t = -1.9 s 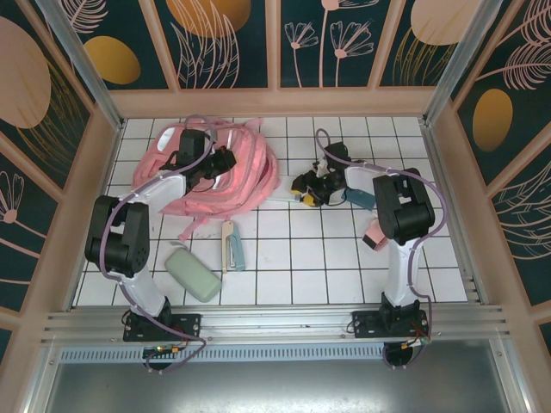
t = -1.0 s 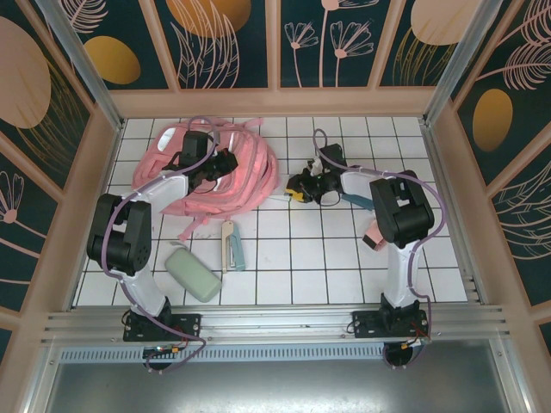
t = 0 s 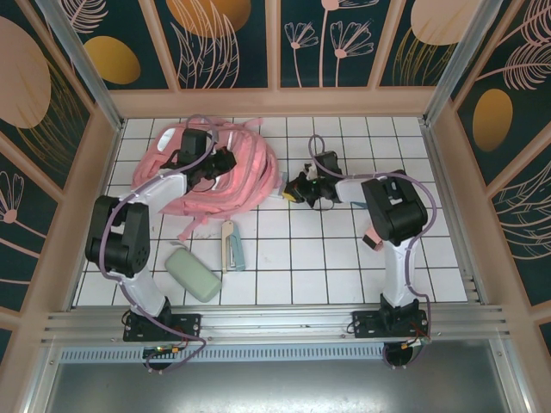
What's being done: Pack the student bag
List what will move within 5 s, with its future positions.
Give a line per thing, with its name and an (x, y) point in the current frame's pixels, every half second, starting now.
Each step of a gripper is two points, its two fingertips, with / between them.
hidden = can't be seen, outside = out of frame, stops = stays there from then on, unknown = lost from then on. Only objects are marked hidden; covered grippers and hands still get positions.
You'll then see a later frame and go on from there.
pink backpack: (209, 169) (205, 168) (201, 167) (203, 167) (205, 168) (209, 169) (209, 169) (215, 169) (224, 171) (236, 173) (243, 170)
white notebook: (281, 186) (285, 192) (288, 198) (283, 197) (285, 195) (292, 193) (298, 193) (316, 179) (299, 162) (266, 171) hidden
robot's left gripper: (231, 160)/(232, 160) (213, 148)/(214, 148) (235, 168)/(236, 168) (241, 174)/(242, 174) (242, 174)/(243, 174) (247, 175)/(248, 175) (246, 172)/(246, 172) (226, 147)/(226, 147) (228, 144)/(228, 144) (234, 137)/(234, 137) (236, 130)/(236, 130)
robot's right gripper: (283, 193)/(284, 193) (306, 204)/(306, 205) (307, 203)/(308, 203) (299, 205)/(302, 209) (290, 192)/(294, 198) (286, 182)/(292, 186) (296, 195)/(298, 196) (319, 176)/(321, 177) (296, 162)/(297, 163) (256, 161)/(257, 162) (227, 152)/(229, 154)

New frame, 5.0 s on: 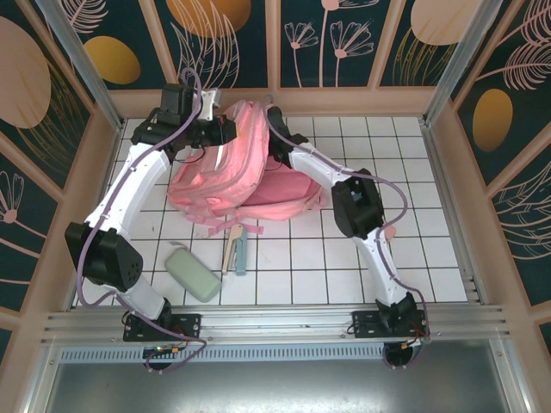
pink backpack: (243, 169) (243, 169) (235, 168) (226, 167) (217, 162) (218, 163) (218, 163) (219, 164) (220, 164) (220, 164) (226, 164)
blue and cream stapler: (236, 250) (236, 250) (236, 250) (236, 250) (236, 250) (236, 250) (236, 250) (235, 250) (238, 249) (272, 217) (299, 186)
robot's left gripper: (236, 130)/(236, 130) (233, 130)/(233, 130) (220, 128)/(221, 128) (207, 126)/(207, 125) (201, 125)/(201, 124) (206, 133)/(206, 133) (206, 134)/(207, 133) (208, 134)/(208, 134) (209, 135)/(210, 135) (211, 135)/(211, 135) (228, 130)/(228, 130)
robot's right gripper: (227, 152)/(229, 154) (218, 154)/(228, 164) (237, 145)/(249, 159) (258, 148)/(272, 157) (257, 201)/(279, 201) (219, 225)/(250, 230) (223, 240)/(254, 244) (227, 249)/(248, 252) (233, 247)/(249, 249) (250, 223)/(267, 226) (298, 176)/(313, 184)

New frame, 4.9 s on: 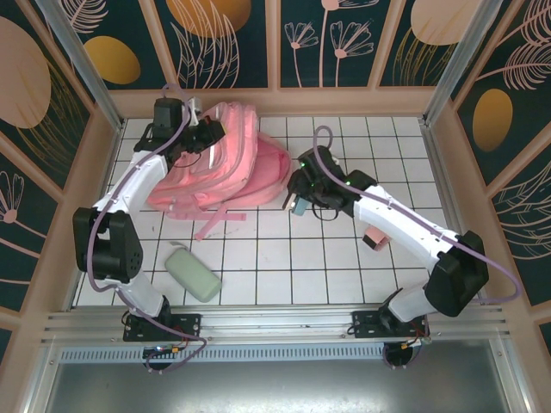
pink backpack: (221, 163) (244, 167) (261, 169) (261, 169) (261, 169) (258, 169) (253, 170) stops
blue and cream stapler: (299, 192) (302, 164) (282, 164) hidden hidden hidden hidden hidden hidden hidden hidden
robot's left gripper: (223, 131)/(224, 130) (247, 128)/(247, 128) (258, 128)/(258, 128) (259, 128)/(259, 128) (258, 126)/(258, 126) (246, 125)/(247, 124) (236, 131)/(236, 131) (238, 138)/(238, 137) stops
robot's right gripper: (295, 184)/(310, 191) (297, 158)/(310, 164) (275, 156)/(285, 164) (251, 149)/(263, 163) (255, 150)/(270, 164) (277, 158)/(291, 167) (337, 166)/(360, 181) (367, 204)/(391, 228) (369, 224)/(392, 247) (365, 223)/(388, 245) (366, 226)/(387, 246)

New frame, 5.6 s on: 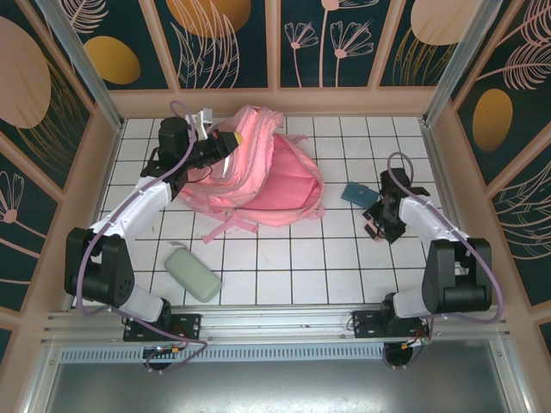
pink backpack: (251, 170) (256, 173) (262, 176) (267, 177) (271, 178) (271, 177) (263, 174) (254, 171) (248, 172) (250, 177) (250, 178)
white notebook: hidden hidden (275, 179) (276, 181) (278, 185) (276, 185) (268, 181) (261, 176) hidden hidden hidden
pink pencil sharpener: (379, 226) (350, 205) (321, 185) hidden hidden hidden hidden hidden hidden hidden hidden
robot's left gripper: (239, 138)/(239, 138) (243, 135)/(243, 135) (253, 133)/(253, 133) (259, 132)/(260, 132) (260, 130)/(260, 130) (262, 130)/(262, 130) (259, 128)/(260, 128) (240, 129)/(241, 129) (232, 138)/(232, 138) (238, 147)/(238, 147) (241, 149)/(241, 149)
robot's right gripper: (372, 220)/(386, 235) (346, 196)/(363, 206) (314, 181)/(329, 186) (278, 167)/(294, 174) (282, 162)/(298, 171) (263, 163)/(284, 173) (265, 168)/(289, 177) (284, 172)/(309, 174) (362, 167)/(383, 182) (359, 162)/(378, 178) (352, 180)/(369, 196)

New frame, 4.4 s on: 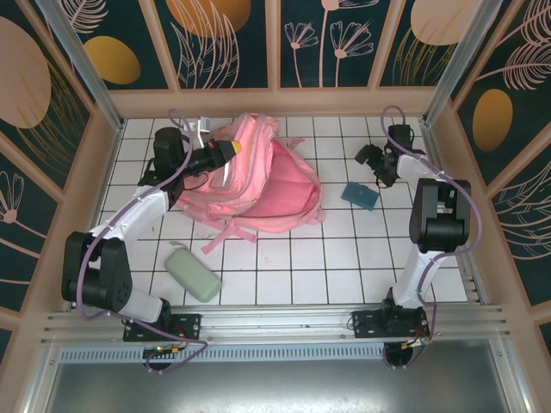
dark blue wallet: (360, 196) (356, 197) (339, 213) (334, 218) (329, 224) (323, 224) (317, 224) (314, 221) (324, 210) (333, 198) (340, 189)
robot's left gripper: (237, 146)/(237, 146) (240, 148)/(240, 148) (245, 152)/(245, 152) (245, 152)/(245, 152) (246, 153)/(246, 153) (248, 155)/(249, 155) (250, 157)/(250, 156) (252, 158)/(252, 158) (252, 159)/(252, 159) (252, 158)/(252, 158) (247, 144)/(247, 144)
robot's right gripper: (361, 160)/(380, 175) (355, 177)/(373, 193) (337, 189)/(354, 203) (333, 203)/(352, 216) (329, 212)/(347, 225) (329, 212)/(344, 226) (314, 213)/(329, 225) (314, 211)/(321, 222) (311, 223)/(315, 228) (326, 224)/(328, 227) (332, 190)/(334, 191)

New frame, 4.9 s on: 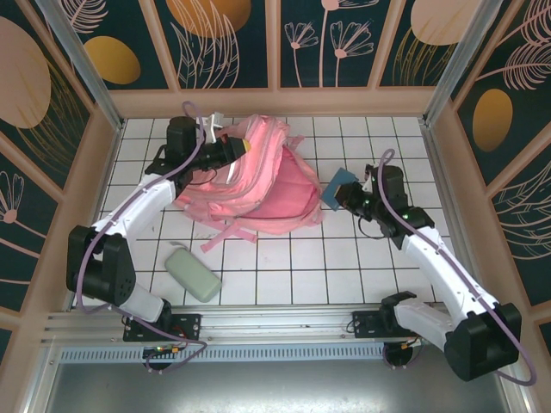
green pencil case: (193, 274) (193, 274) (193, 274) (193, 274) (193, 274) (193, 274) (193, 274) (193, 274) (199, 267) (217, 253) (274, 199)
robot's left gripper: (247, 146)/(248, 146) (243, 141)/(244, 141) (241, 140)/(242, 140) (237, 137)/(238, 137) (232, 136)/(232, 136) (227, 135)/(227, 135) (224, 136)/(224, 135) stops
robot's right gripper: (338, 193)/(341, 195) (285, 175)/(287, 176) (239, 180)/(242, 182) (232, 172)/(246, 179) (269, 165)/(285, 172) (244, 233)/(264, 221) (190, 274)/(212, 252) (184, 290)/(204, 265) (198, 280)/(211, 264) (222, 272)/(236, 257) (272, 207)/(290, 200)

